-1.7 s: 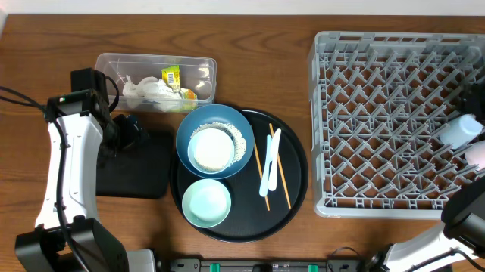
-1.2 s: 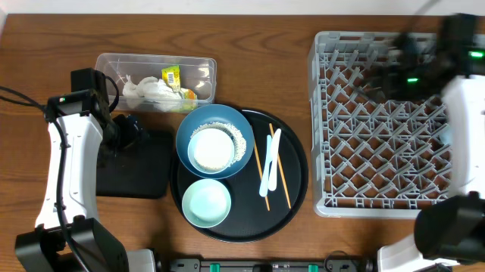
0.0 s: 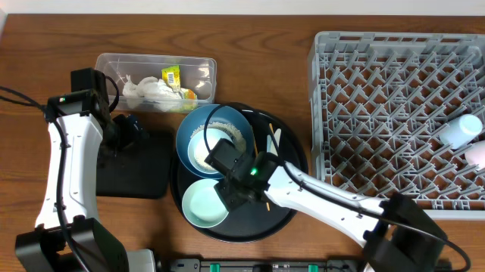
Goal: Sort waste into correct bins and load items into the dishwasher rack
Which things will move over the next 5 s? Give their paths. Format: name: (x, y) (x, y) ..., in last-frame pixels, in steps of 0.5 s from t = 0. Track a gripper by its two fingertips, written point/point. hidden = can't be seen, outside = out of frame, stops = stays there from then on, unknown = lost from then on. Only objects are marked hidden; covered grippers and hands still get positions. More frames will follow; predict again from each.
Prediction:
pale green bowl: (206, 203) (209, 205) (214, 209) (259, 152) (352, 65) (447, 39) hidden hidden hidden (470, 63) (462, 63)
robot's right gripper: (223, 197)/(239, 187) (230, 196)/(235, 194) (235, 197)/(235, 197) (269, 141)/(269, 141) (387, 61)/(387, 61) outside outside outside outside (459, 58)/(478, 54) (431, 66)/(457, 63)

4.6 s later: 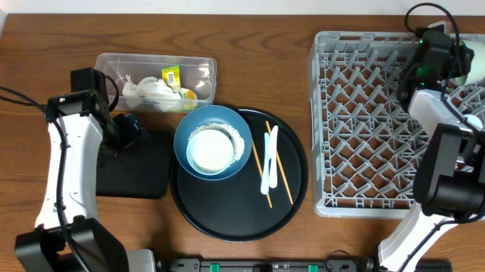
pale green bowl: (470, 63) (460, 63) hidden (443, 67) stops
small light blue bowl: (210, 152) (210, 152) (210, 152) (210, 152) (210, 152) (210, 152) (210, 152) (210, 152) (210, 152) (201, 147) (184, 139)
white rice: (213, 150) (213, 150) (213, 150) (213, 150) (213, 150) (213, 150) (213, 150) (213, 150) (213, 150) (204, 146) (186, 140)
robot's left gripper: (105, 161)/(138, 139) (105, 161)/(138, 139) (105, 161)/(138, 139) (105, 161)/(138, 139) (105, 161)/(138, 139) (116, 154)/(150, 136) (186, 135)/(222, 132) (213, 146)/(245, 146) (224, 153)/(235, 153) (228, 153)/(229, 153) (204, 131)/(205, 131)
robot's right gripper: (449, 58)/(474, 54) (430, 67)/(456, 64) (444, 51)/(474, 52) (419, 70)/(450, 71) (363, 83)/(391, 82) (306, 126)/(333, 120) (311, 126)/(341, 122) (312, 126)/(342, 123) stops

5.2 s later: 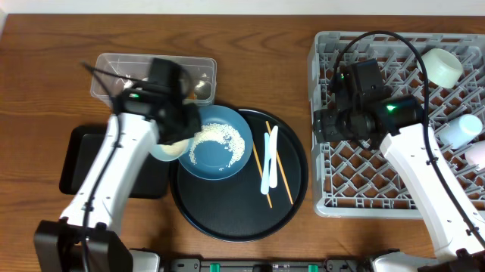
small light blue bowl: (168, 139) (142, 133) (129, 125) (132, 125) (133, 125) (133, 126) (134, 128) (133, 130) (132, 130) (144, 130) (181, 142)
white rice: (171, 140) (141, 136) (129, 140) (134, 153) (133, 159) stops
robot's left gripper: (189, 130)/(190, 130) (153, 120)/(153, 119) (131, 111)/(131, 111) (129, 113)/(129, 113) (127, 113)/(127, 113) (128, 114)/(128, 114) (129, 118)/(129, 118) (129, 118)/(128, 118) (128, 119)/(128, 118) (136, 117)/(136, 117) (214, 140)/(215, 140)

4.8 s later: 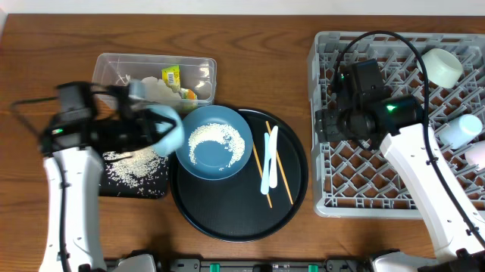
small light blue bowl: (162, 131) (210, 158) (250, 181) (257, 189) (273, 195) (276, 196) (276, 196) (275, 195) (272, 188) (273, 181) (273, 181)
large dark blue bowl: (213, 142) (213, 142) (213, 142) (213, 142) (213, 142) (213, 142) (213, 142) (213, 142) (209, 140) (201, 140) (181, 136)
round black tray: (239, 174) (239, 174) (239, 174) (239, 174) (239, 174) (239, 174) (239, 174) (238, 172) (234, 167) stops
wooden chopstick: (260, 166) (260, 166) (260, 166) (260, 166) hidden hidden hidden (263, 165) (259, 158) (255, 154) (255, 154)
wooden chopstick: (280, 162) (280, 162) (280, 162) (280, 162) (280, 162) (280, 162) (280, 162) (279, 161) (275, 154) (271, 150) (271, 150)
white plastic knife: (274, 157) (274, 157) (274, 157) hidden (274, 157) (274, 157) (274, 157) (273, 156) (271, 149) (268, 144) (268, 144)
light blue plastic utensil: (266, 164) hidden hidden hidden (269, 163) (269, 163) (269, 163) (268, 162) (264, 155) (261, 150) (261, 150)
robot's left gripper: (180, 126)/(181, 126) (247, 163)/(247, 163) (272, 193)/(273, 193) (271, 196)/(276, 199) (258, 179)/(271, 186) (235, 136)/(254, 142) (239, 144)/(257, 150) (241, 152)/(252, 156) (243, 152)/(244, 153) (239, 151)/(240, 151) (211, 133)/(212, 133)

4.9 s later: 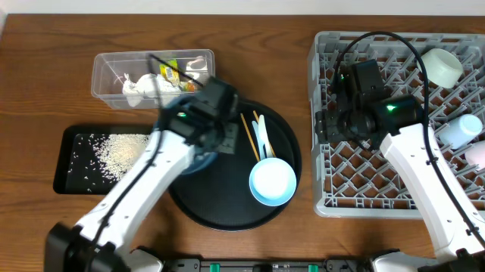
large dark blue bowl: (189, 135) (145, 138) (126, 134) (116, 127) (118, 120) (114, 118) (114, 120) (113, 124) (112, 126) (121, 127) (146, 124)
robot's left gripper: (220, 137)/(221, 137) (173, 123)/(174, 123) (137, 113)/(137, 113) (117, 108)/(117, 107) (114, 105)/(114, 105) (107, 102)/(107, 102) (108, 105)/(108, 104) (104, 108)/(104, 107) (104, 110)/(104, 110) (105, 113)/(105, 113) (160, 110)/(160, 110)

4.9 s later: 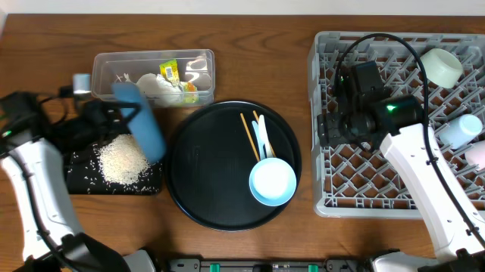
small light blue bowl: (273, 181) (273, 181) (273, 181) (273, 181) (273, 181) (273, 181) (273, 181) (275, 163) (277, 141) (317, 102) (432, 29)
large dark blue bowl: (139, 122) (171, 133) (196, 142) (201, 145) (213, 150) stops
robot's left gripper: (143, 108)/(143, 107) (213, 130)/(214, 130) (229, 141)/(230, 141) (224, 143)/(236, 144) (210, 134)/(225, 133) (150, 139)/(166, 131) (134, 143)/(151, 133) stops
robot's right gripper: (321, 132)/(352, 129) (321, 131)/(352, 128) (321, 131)/(352, 129) (321, 132)/(353, 129) (310, 129)/(343, 118) (276, 148)/(298, 123) (274, 169)/(290, 149) (277, 176)/(286, 164) (291, 164)/(291, 164) (330, 85)/(330, 85) (445, 56)/(445, 56)

